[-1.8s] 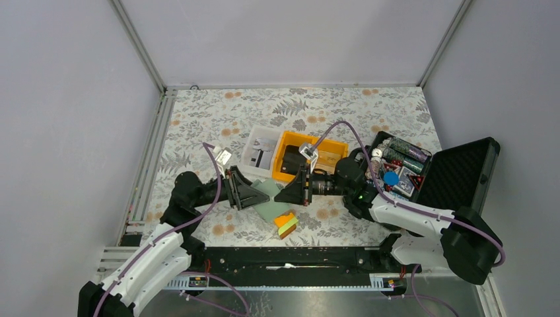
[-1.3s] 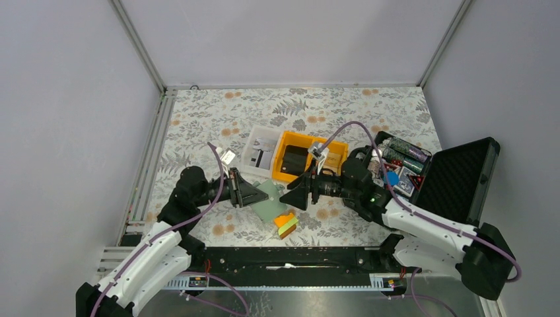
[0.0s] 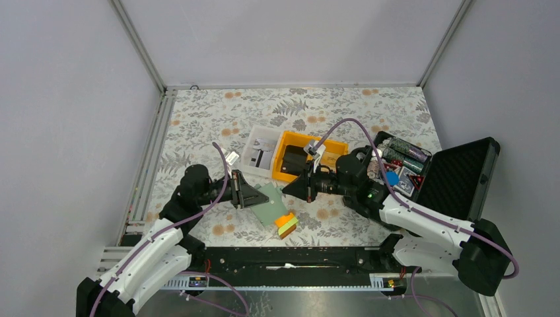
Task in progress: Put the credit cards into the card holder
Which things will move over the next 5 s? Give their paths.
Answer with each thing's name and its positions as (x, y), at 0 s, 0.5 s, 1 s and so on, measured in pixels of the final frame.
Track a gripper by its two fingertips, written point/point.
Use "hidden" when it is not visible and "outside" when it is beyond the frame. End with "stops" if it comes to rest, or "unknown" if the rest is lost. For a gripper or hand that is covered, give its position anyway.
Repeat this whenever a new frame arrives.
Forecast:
green card holder: (269, 204) (269, 205) (269, 207) (269, 209) (268, 213) (262, 219) (261, 220) (260, 220) (259, 220) (259, 221) (256, 226)
robot's left gripper: (267, 197)/(268, 197) (268, 195)/(269, 195) (267, 199)/(269, 199) (268, 203)/(270, 202) (269, 203)/(271, 201) (268, 204)/(270, 203) (266, 204)/(268, 203) (265, 204)/(268, 203) (265, 204)/(267, 203) (264, 206)/(266, 205) (261, 210)/(264, 209)
robot's right gripper: (283, 190)/(283, 190) (279, 194)/(279, 194) (275, 200)/(275, 200) (276, 204)/(276, 204) (276, 206)/(276, 206) (277, 214)/(277, 214) (271, 219)/(271, 219) (269, 217)/(269, 217) (268, 217)/(268, 217) (266, 218)/(266, 218) (262, 222)/(262, 222)

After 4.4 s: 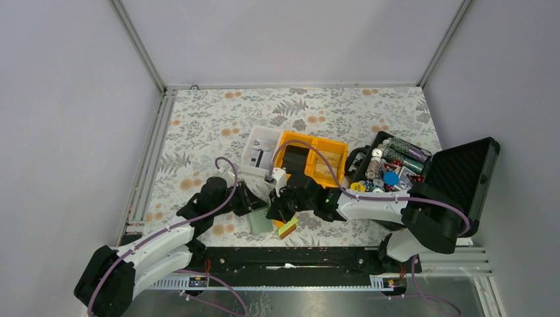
green card holder: (259, 221) (257, 224) (254, 229) (252, 230) (251, 230) (254, 218) (256, 201) (255, 197) (257, 192) stops
robot's left gripper: (265, 205)/(267, 204) (263, 209)/(265, 208) (257, 215)/(260, 214) (256, 216)/(259, 214) (256, 217)/(258, 215) (262, 195)/(263, 194) (264, 182)/(264, 182) (264, 180)/(264, 181) (263, 187)/(266, 192) (264, 196)/(264, 197) (258, 192)/(259, 192)
robot's right gripper: (267, 217)/(267, 217) (264, 221)/(264, 221) (259, 227)/(259, 227) (256, 232)/(256, 232) (253, 235)/(253, 235) (258, 221)/(264, 203) (269, 218)/(276, 203) (265, 207)/(265, 205) (267, 200)/(267, 200) (270, 200)/(270, 200) (279, 195)/(289, 185)

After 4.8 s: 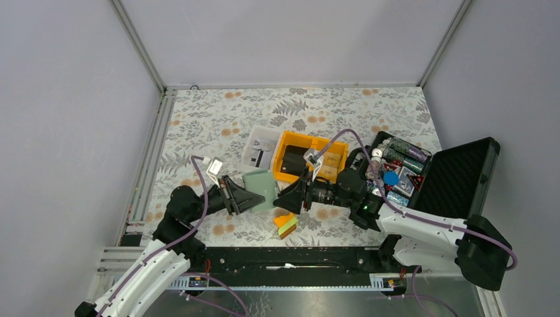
green card holder: (260, 190) (254, 190) (252, 190) (252, 190) (253, 191) (252, 192) (252, 192) (251, 192) (251, 194) stops
robot's left gripper: (264, 196)/(264, 197) (254, 195)/(256, 195) (253, 196)/(256, 196) (254, 196)/(256, 196) (254, 197)/(256, 198) (254, 198)/(256, 198) (253, 198)/(256, 198) (253, 198)/(255, 198) (253, 199)/(255, 199) (254, 203)/(256, 203) (254, 207)/(257, 208)
robot's right gripper: (273, 202)/(277, 194) (274, 191)/(284, 185) (267, 188)/(273, 185) (269, 189)/(270, 189) (261, 196)/(261, 196) (259, 196)/(259, 196) (259, 194)/(259, 194) (258, 193)/(258, 193) (256, 195)/(256, 195) (256, 198)/(256, 198) (256, 202)/(256, 202)

